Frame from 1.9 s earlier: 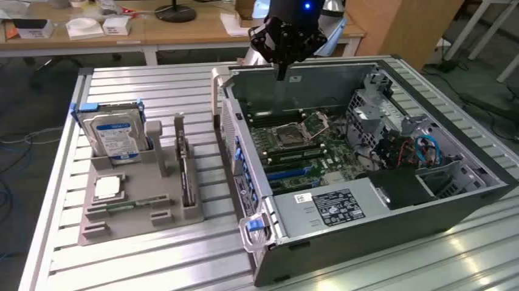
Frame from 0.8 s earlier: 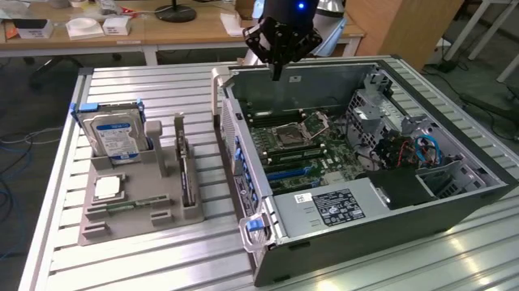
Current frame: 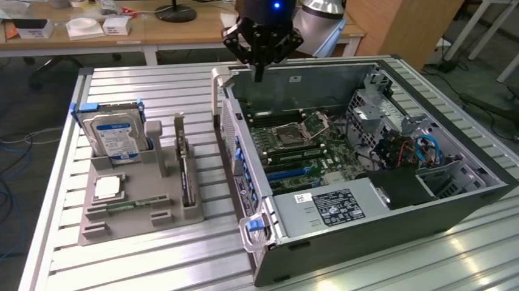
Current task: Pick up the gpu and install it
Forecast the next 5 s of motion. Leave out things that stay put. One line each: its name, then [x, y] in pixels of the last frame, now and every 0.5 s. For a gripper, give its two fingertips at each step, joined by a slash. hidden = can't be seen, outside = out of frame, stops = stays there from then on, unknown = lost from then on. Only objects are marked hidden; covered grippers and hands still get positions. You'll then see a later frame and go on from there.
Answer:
gripper: [255, 80]/[255, 80] [243, 81]/[243, 81] [230, 82]/[230, 82] [217, 83]/[217, 83] [204, 84]/[204, 84] [191, 85]/[191, 85] [179, 86]/[179, 86] [166, 88]/[166, 88] [158, 88]/[158, 88] stops

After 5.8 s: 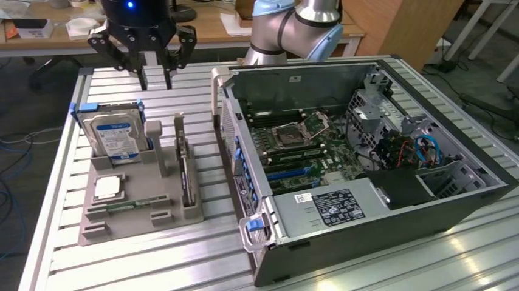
gripper: [166, 88]/[149, 89] [173, 87]/[141, 88] [176, 92]/[140, 94] [180, 97]/[144, 99] [181, 104]/[146, 106] [184, 112]/[149, 114] [187, 116]/[152, 119] [188, 122]/[153, 125] [189, 127]/[155, 130] [189, 131]/[156, 135] [190, 134]/[157, 139]

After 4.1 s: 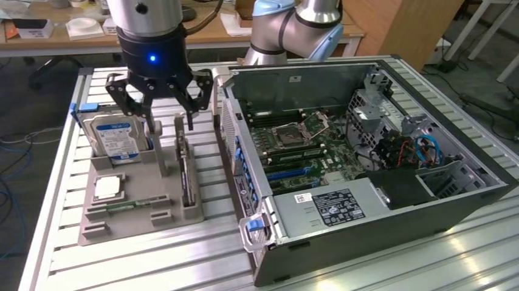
gripper: [189, 128]/[155, 131] [189, 131]/[156, 136] [190, 135]/[157, 140] [191, 139]/[158, 144] [191, 143]/[159, 148] [192, 147]/[160, 152] [193, 152]/[161, 157] [193, 157]/[162, 163] [194, 162]/[163, 168] [197, 166]/[166, 172] [200, 169]/[170, 175]

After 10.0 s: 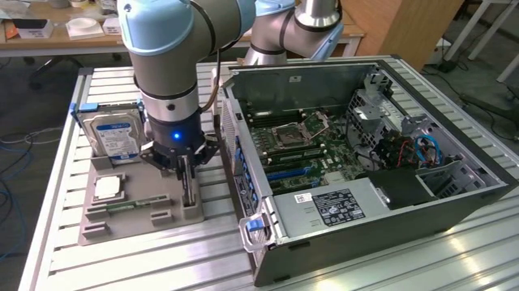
graphics card: [186, 171] [186, 171] [185, 170] [185, 167] [184, 163] [183, 160] [182, 155] [181, 149] [180, 144] [179, 138] [178, 131]
gripper: [194, 175]/[179, 178] [191, 176]/[182, 177] [191, 176]/[182, 177] [191, 176]/[182, 177] [191, 172]/[182, 173] [190, 165]/[180, 166] [189, 160]/[179, 161] [188, 154]/[178, 155] [187, 147]/[177, 148] [186, 140]/[176, 141] [185, 131]/[174, 133]

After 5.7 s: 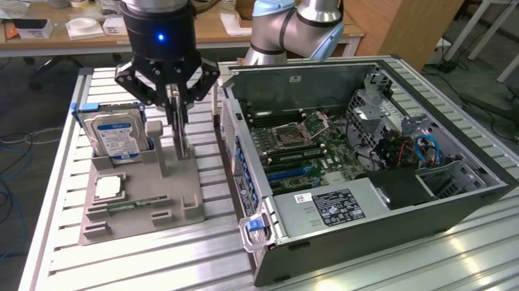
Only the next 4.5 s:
graphics card: [177, 122] [176, 115] [175, 110] [175, 107] [188, 105] [202, 103] [215, 101] [229, 100] [242, 98] [254, 97]
gripper: [184, 122]/[173, 123] [183, 115]/[172, 116] [182, 108]/[170, 109] [182, 106]/[171, 107] [193, 105]/[182, 106] [205, 104]/[194, 105] [218, 103]/[207, 104] [230, 102]/[219, 103] [242, 100]/[231, 101] [254, 99]/[243, 100]

